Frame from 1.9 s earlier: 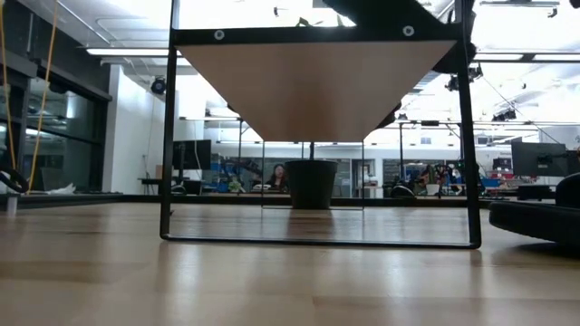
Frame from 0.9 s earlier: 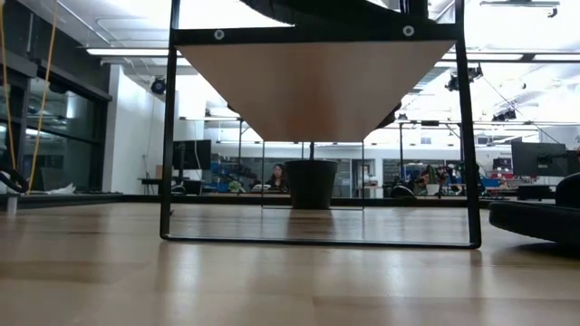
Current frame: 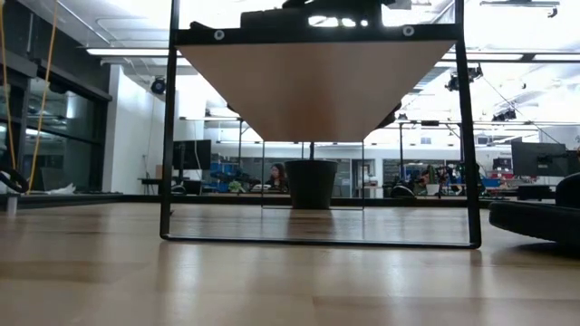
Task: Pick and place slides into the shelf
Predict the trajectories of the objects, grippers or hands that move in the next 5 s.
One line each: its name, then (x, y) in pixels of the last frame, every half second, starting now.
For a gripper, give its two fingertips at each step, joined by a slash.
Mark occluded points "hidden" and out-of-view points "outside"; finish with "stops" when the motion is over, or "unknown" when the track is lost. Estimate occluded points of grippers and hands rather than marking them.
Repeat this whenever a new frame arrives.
black slide sandal: (313, 38) (315, 48) (318, 58) (319, 62) (314, 70) (313, 73) (313, 73) (316, 79) (319, 85) (317, 88) (315, 90)
black slide sandal: (314, 105) (313, 107) (312, 108) (312, 109) (312, 109) (312, 109) (312, 109) (316, 110) (321, 110) stops
wooden shelf with black metal frame: (317, 114) (323, 117) (329, 119) (332, 120) (332, 120) (332, 120) (332, 120) (344, 123) (357, 125) (366, 124) (373, 124)
robot's right gripper: (285, 10)/(285, 10) (288, 35)/(288, 36) (285, 37)/(293, 51) (285, 39)/(297, 58) (302, 39)/(316, 58) (303, 15)/(315, 35) outside/(302, 26) (275, 40)/(285, 58) (289, 64)/(301, 72) (291, 65)/(303, 72) (280, 51)/(291, 63)

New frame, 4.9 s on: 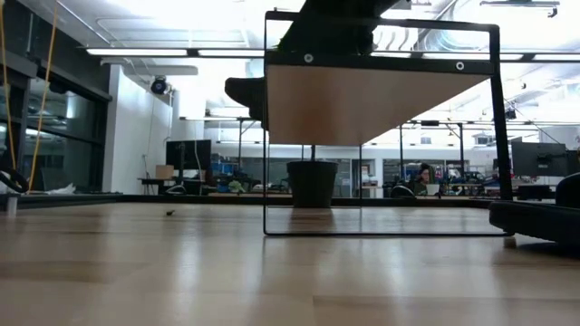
black slide sandal: (315, 90) (315, 90) (315, 90) (315, 90) (315, 90) (315, 90) (319, 90) (328, 90) stops
black slide sandal: (324, 111) (324, 111) (324, 111) (324, 111) (324, 111) (324, 111) (330, 111) (345, 111) stops
robot's right gripper: (281, 52)/(291, 63) (293, 68)/(303, 77) (300, 76)/(310, 83) (277, 5)/(288, 20) outside/(325, 9) (342, 20)/(344, 38) (331, 45)/(332, 49) (317, 36)/(318, 39) (313, 37)/(314, 45) (310, 24)/(313, 46) (313, 34)/(312, 48)

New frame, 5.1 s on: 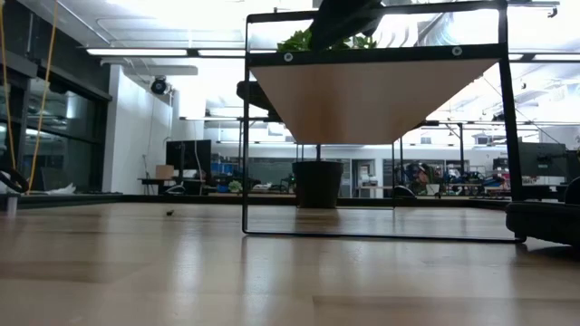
black slide sandal: (330, 90) (324, 90) (322, 91) (318, 91) stops
black slide sandal: (347, 111) (341, 112) (338, 112) (333, 112) (329, 112) stops
wooden shelf with black metal frame: (375, 121) (371, 123) (370, 123) (366, 124) (361, 125) stops
robot's right gripper: (312, 36)/(311, 48) (313, 43)/(313, 45) (313, 43)/(313, 44) (312, 44)/(311, 46) (306, 41)/(305, 42) (306, 30)/(304, 45) outside outside outside outside outside

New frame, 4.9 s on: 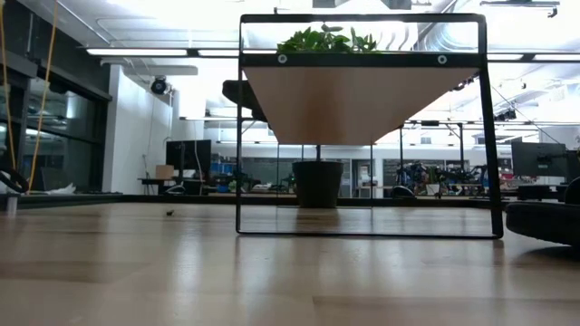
black slide sandal: (568, 217) (568, 217) (565, 216) (563, 216) (560, 215) (560, 210) (553, 162) (540, 58) (536, 3) hidden (388, 2)

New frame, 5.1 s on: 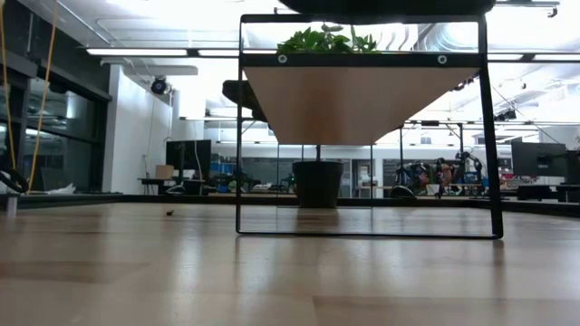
black slide sandal: (388, 2) (353, 7) (349, 11) (352, 16) (360, 25) (354, 34) (348, 43) (347, 46) stops
robot's right gripper: outside outside outside outside outside outside/(314, 18) outside/(307, 29) (303, 22)/(324, 54) (308, 18)/(328, 48) (306, 11)/(326, 42) outside/(342, 21)

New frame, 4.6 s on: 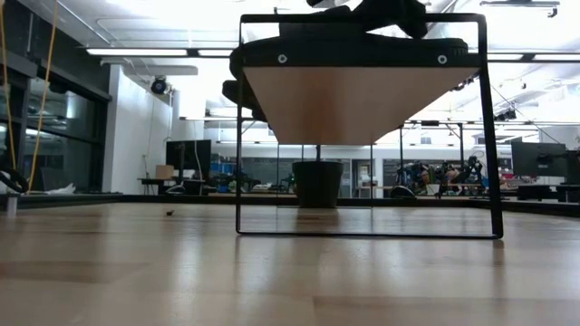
robot's left gripper: outside outside outside outside outside outside outside outside outside (177, 27)/(171, 19) (179, 28)/(173, 19)
robot's right gripper: (308, 6)/(327, 38) outside/(343, 11) outside outside outside outside outside outside outside outside outside

